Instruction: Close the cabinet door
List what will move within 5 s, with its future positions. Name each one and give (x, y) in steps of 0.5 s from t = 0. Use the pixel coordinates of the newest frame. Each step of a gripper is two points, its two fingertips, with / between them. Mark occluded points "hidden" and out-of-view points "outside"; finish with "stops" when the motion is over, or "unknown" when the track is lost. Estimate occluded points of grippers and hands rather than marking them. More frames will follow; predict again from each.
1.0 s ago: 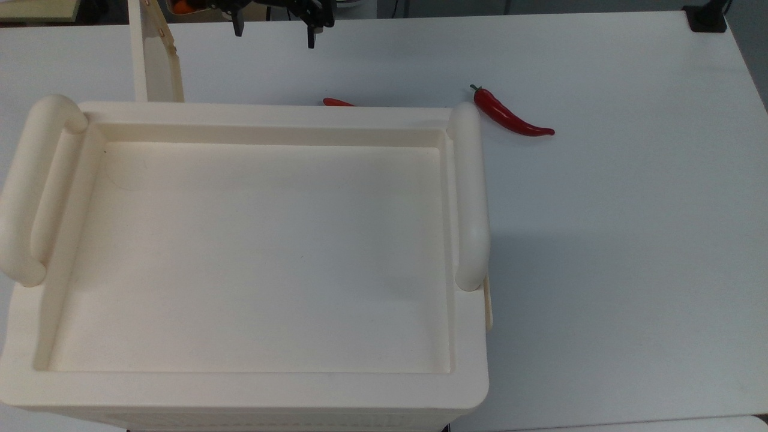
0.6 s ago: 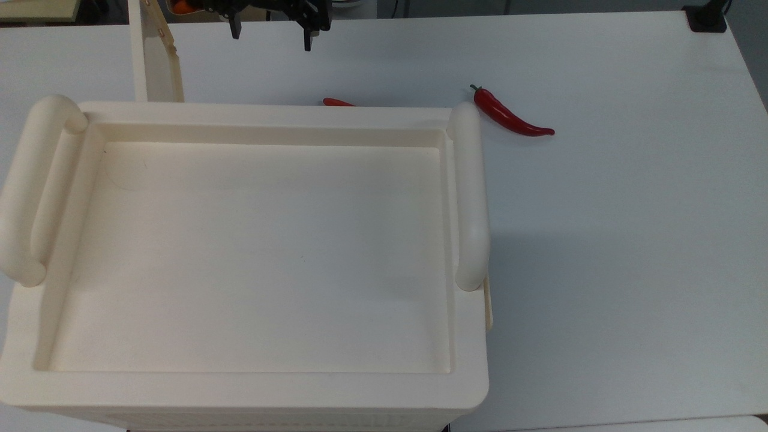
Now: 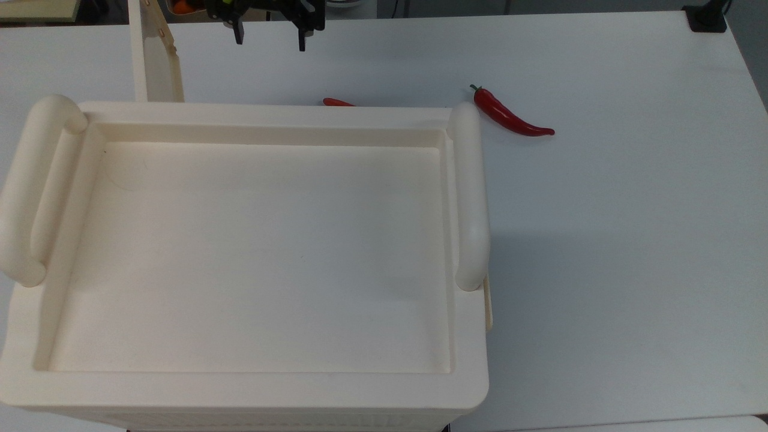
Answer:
cream cabinet door: (161, 82) (161, 82) (161, 82) (161, 82) (161, 82) (161, 82) (181, 82) (234, 102) (292, 144) hidden hidden
gripper: (245, 45)/(302, 51) (269, 53)/(270, 53) (259, 42)/(260, 42) outside outside (92, 1)/(93, 2) (151, 28)/(152, 28) (203, 77)/(204, 77) (204, 128)/(204, 128) (199, 142)/(200, 142) (201, 147)/(203, 147)

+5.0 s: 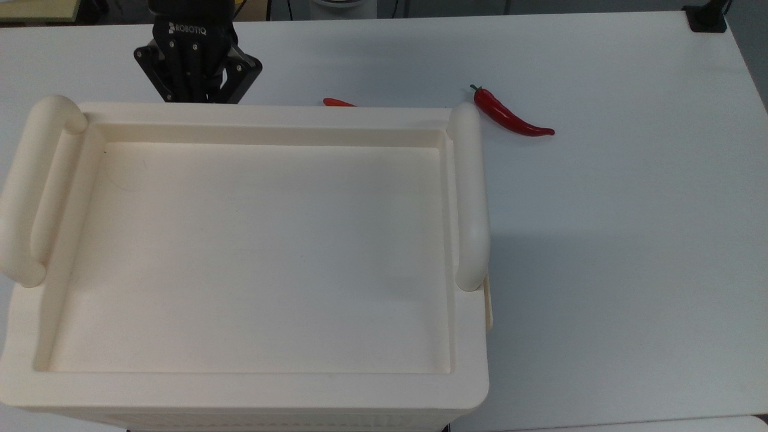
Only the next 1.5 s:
gripper: (202, 148)/(203, 148) (228, 122)/(231, 123) (271, 48)/(273, 48) (257, 28)/(275, 28)

